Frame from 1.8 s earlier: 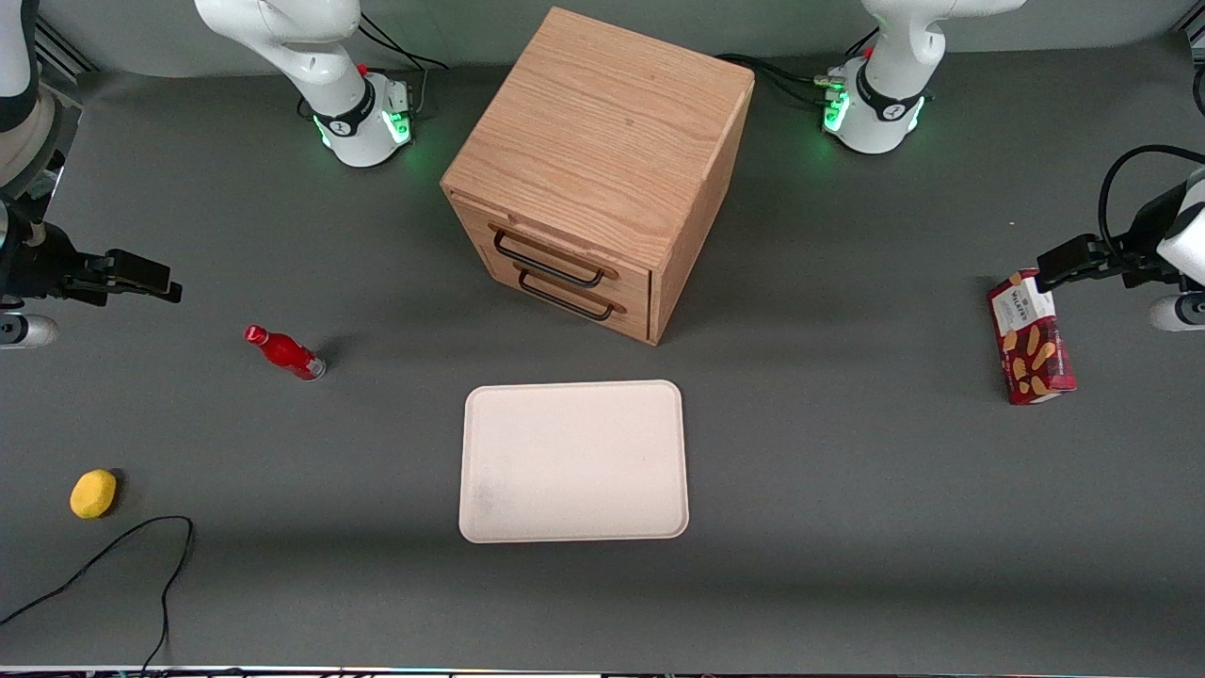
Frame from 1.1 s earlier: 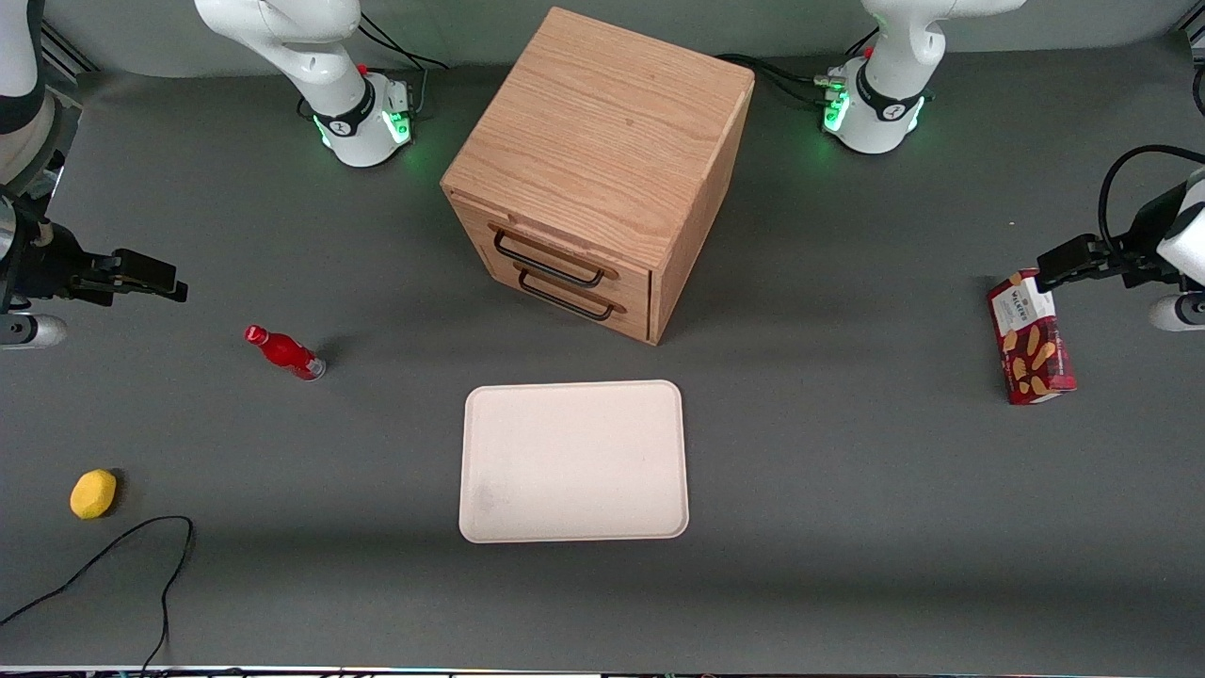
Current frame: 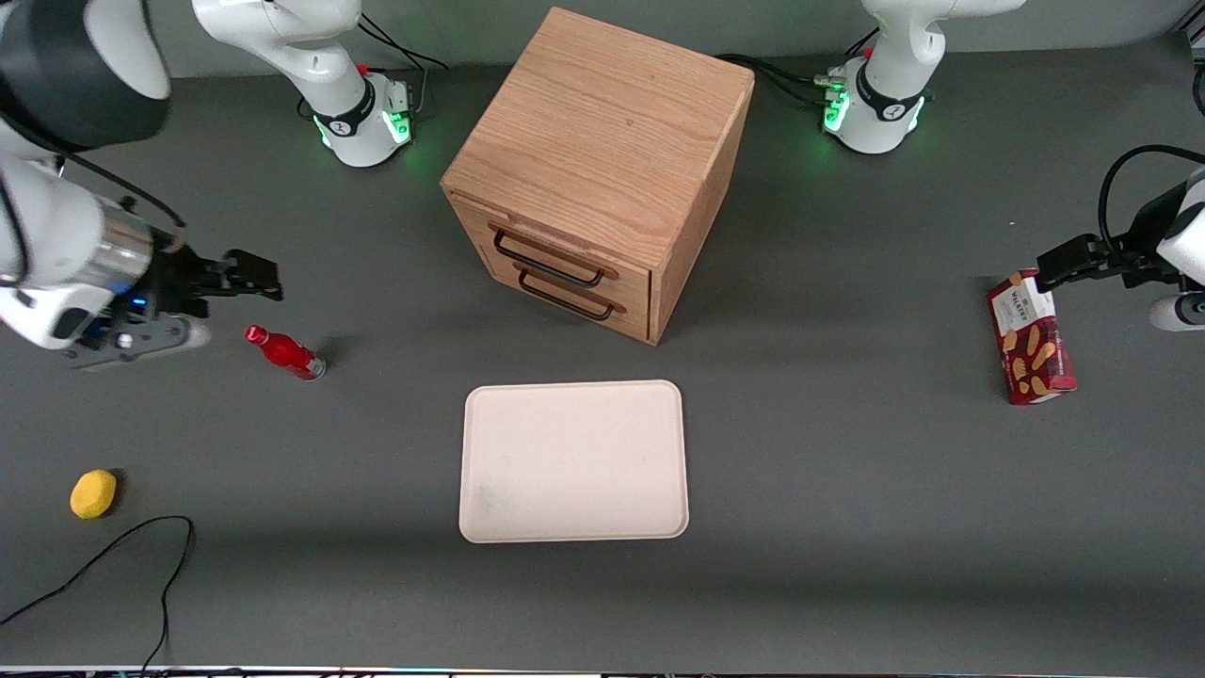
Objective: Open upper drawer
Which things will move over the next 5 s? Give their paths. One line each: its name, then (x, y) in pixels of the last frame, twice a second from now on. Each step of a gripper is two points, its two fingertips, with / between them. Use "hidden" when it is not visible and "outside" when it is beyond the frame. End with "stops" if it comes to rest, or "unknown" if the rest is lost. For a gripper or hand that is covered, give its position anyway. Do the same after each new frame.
gripper: (211, 310)/(278, 294) (320, 313)/(380, 279) (419, 318)/(459, 269) (450, 327)/(486, 276) (494, 318)/(527, 266) (506, 313)/(537, 263) (507, 303)/(537, 252) (511, 300)/(540, 250) (519, 308)/(546, 257) (523, 315)/(549, 263) (517, 329)/(543, 278)

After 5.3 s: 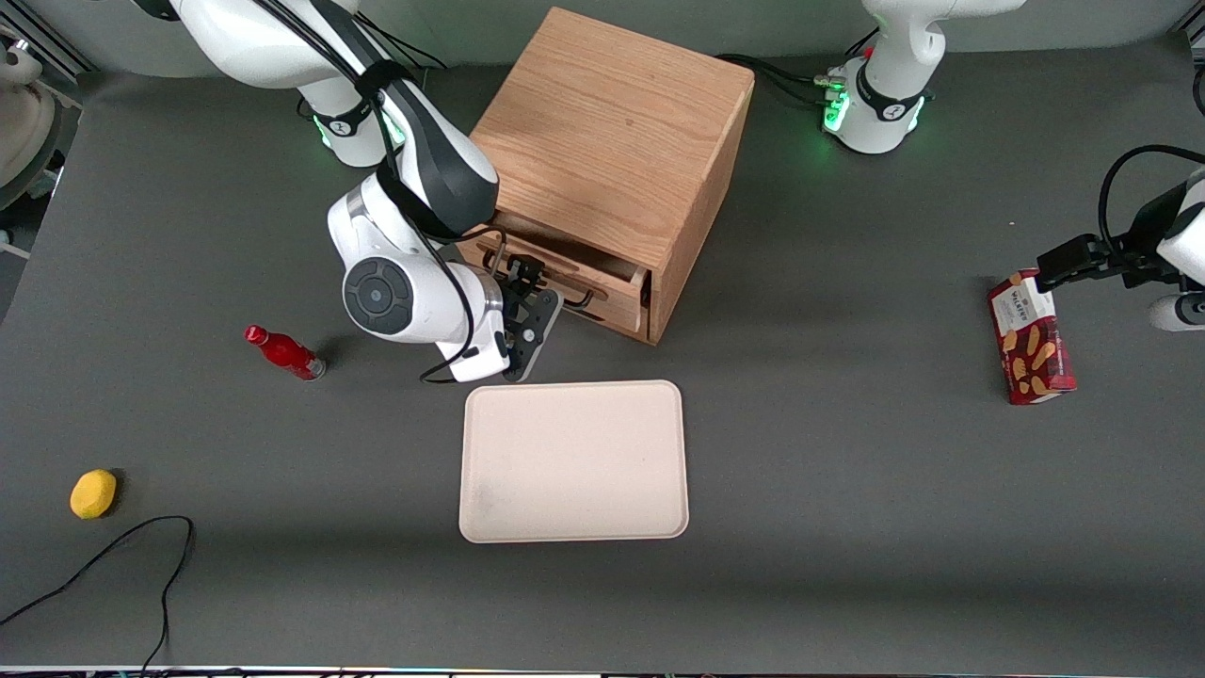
upper wooden drawer: (582, 200) (573, 215) (566, 229) (560, 239) (556, 248) (551, 258) (545, 268) (539, 278) (533, 289) (527, 299) (522, 308)
gripper: (515, 336)/(540, 284) (505, 352)/(531, 300) (489, 368)/(514, 315) (485, 378)/(511, 325) (480, 388)/(507, 335) (475, 404)/(503, 351) (469, 418)/(497, 365) (460, 430)/(488, 376) (454, 442)/(483, 388) (447, 455)/(478, 402) (442, 468)/(474, 415)

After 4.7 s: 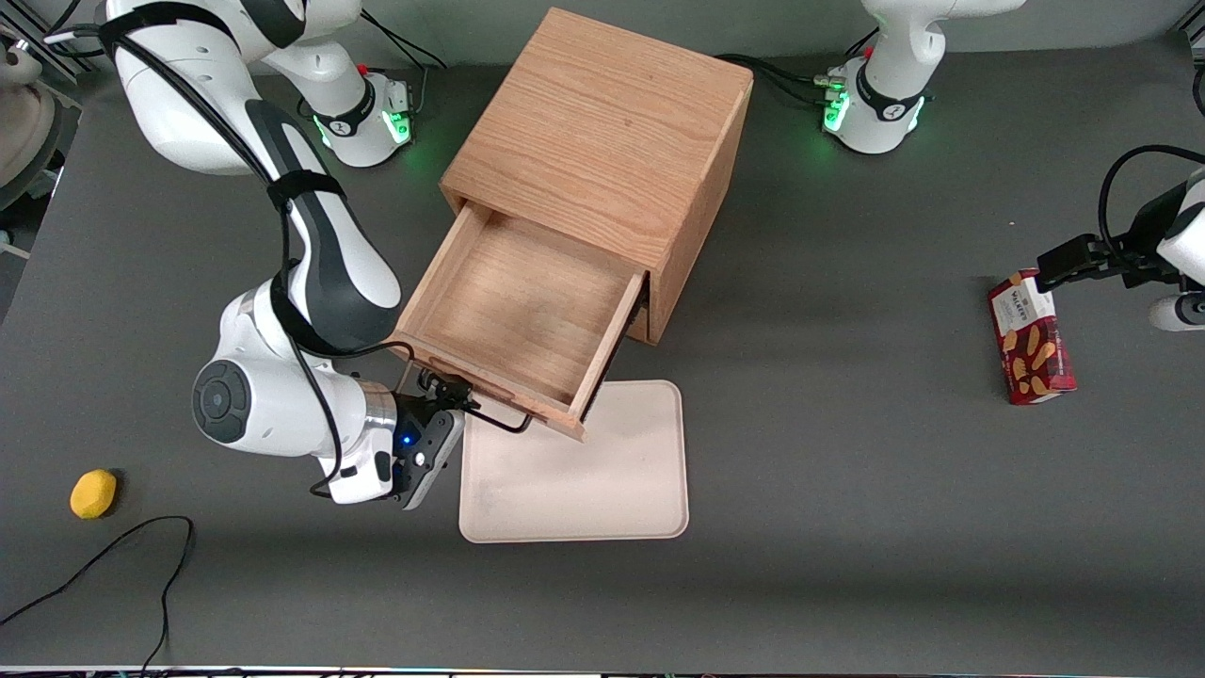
upper wooden drawer: (525, 303) (521, 312) (516, 320) stops
gripper: (444, 461)/(475, 408) (440, 470)/(472, 417) (431, 478)/(465, 426) (433, 478)/(466, 427) (428, 484)/(462, 432) (423, 486)/(457, 435) (396, 490)/(431, 437) (288, 470)/(329, 416) (191, 388)/(250, 351) (155, 293)/(219, 276) (142, 292)/(206, 283)

